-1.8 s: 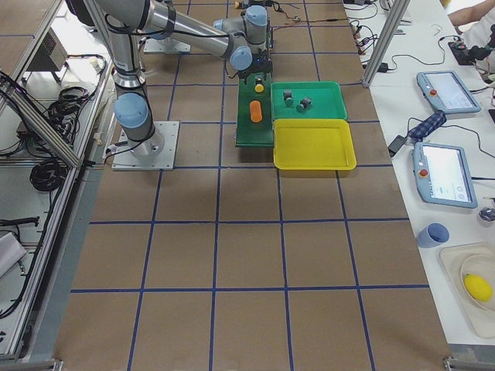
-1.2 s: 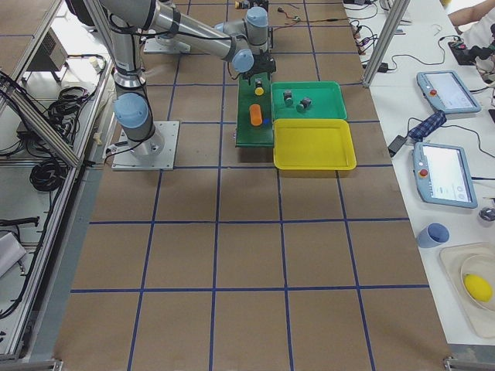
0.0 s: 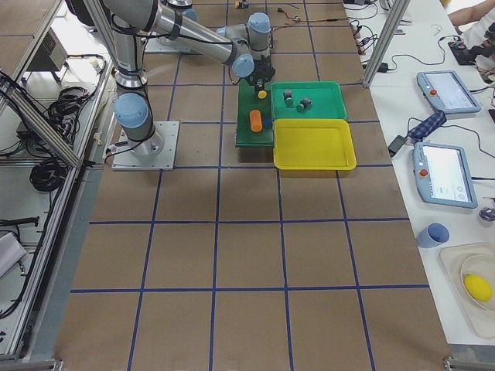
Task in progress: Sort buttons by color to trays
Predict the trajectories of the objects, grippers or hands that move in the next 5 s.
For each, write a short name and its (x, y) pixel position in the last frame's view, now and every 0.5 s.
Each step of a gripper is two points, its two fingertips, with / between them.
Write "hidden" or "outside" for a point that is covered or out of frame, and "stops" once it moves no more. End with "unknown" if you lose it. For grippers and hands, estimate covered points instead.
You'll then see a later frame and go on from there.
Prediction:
yellow push button: (261, 92) (282, 92) (293, 116) (302, 143) (305, 151) stops
yellow push button: hidden hidden hidden hidden hidden hidden (256, 39) (255, 46) (253, 53) (252, 61) (252, 63)
orange cylinder: (255, 121) (256, 124) (256, 127) (256, 130) (256, 133) (256, 136) (256, 140) (258, 152) (260, 164) (262, 176) (262, 176)
orange cylinder with white print: hidden hidden hidden (255, 69) (255, 70) (255, 73) (254, 75) (254, 77) (254, 80) (254, 82) (254, 84)
robot's left gripper: outside/(246, 3) (247, 2)/(247, 8) (248, 5)/(248, 8) (253, 4)/(253, 7) (261, 9)/(262, 13) (265, 19)/(269, 22) (261, 36)/(267, 39) (253, 48)/(261, 50) (250, 42)/(267, 45) (254, 21)/(267, 26) outside/(260, 3)
robot's right gripper: (264, 88)/(257, 90) (279, 86)/(272, 88) (297, 112)/(292, 117) (306, 134)/(302, 139) (310, 125)/(299, 139) (292, 97)/(279, 111) (276, 83)/(262, 97) (274, 86)/(261, 99) stops

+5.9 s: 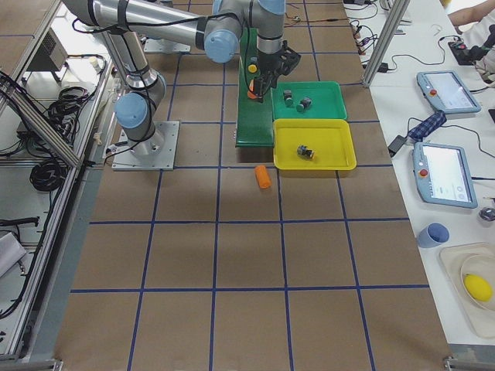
yellow push button: (252, 66) (252, 68) (253, 71) (253, 73) (253, 76) (253, 78) (253, 80) (253, 83) (255, 84) (258, 85) (266, 86)
orange cylinder with white print: (254, 89) (254, 92) (254, 95) (254, 97) (254, 100) (254, 103) (254, 105) (254, 108) (254, 111) (254, 113) (254, 115)
robot's right gripper: (274, 88)/(261, 101) (273, 87)/(260, 101) (272, 78)/(257, 89) (270, 66)/(251, 72) (270, 67)/(250, 70) (266, 76)/(247, 79) (267, 76)/(248, 79) (266, 78)/(248, 81) (266, 80)/(248, 83) (263, 84)/(254, 86) (268, 81)/(260, 83)

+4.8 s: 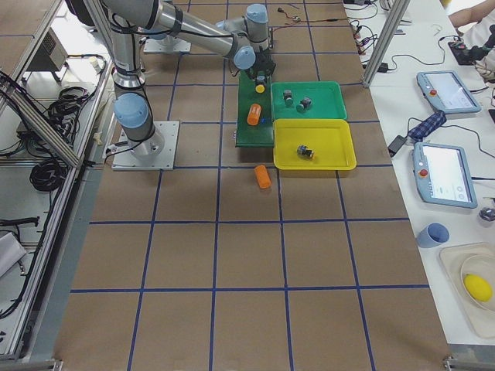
yellow push button: (260, 85) (273, 86) (286, 94) (300, 112) (307, 124) (306, 129) (306, 133) stops
orange cylinder with white print: (254, 114) (254, 117) (254, 119) (254, 122) (254, 125) (254, 127) (254, 130) (254, 133) (254, 135) (252, 142) (247, 161)
robot's right gripper: (265, 84)/(257, 85) (275, 77)/(266, 78) (294, 91)/(285, 94) (308, 110)/(302, 116) (312, 119)/(307, 126) (312, 113)/(302, 125) (291, 82)/(283, 97) (267, 59)/(262, 74) (255, 52)/(253, 67) stops

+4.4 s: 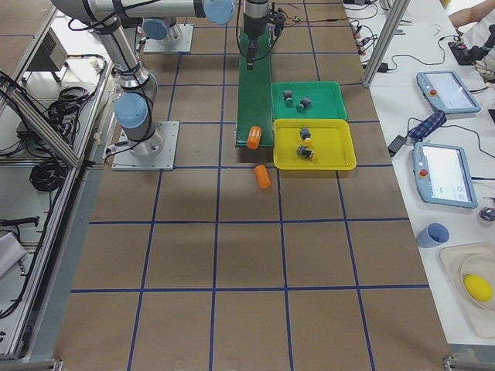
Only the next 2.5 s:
orange cylinder with white print: (254, 138) (248, 157) (244, 174) stops

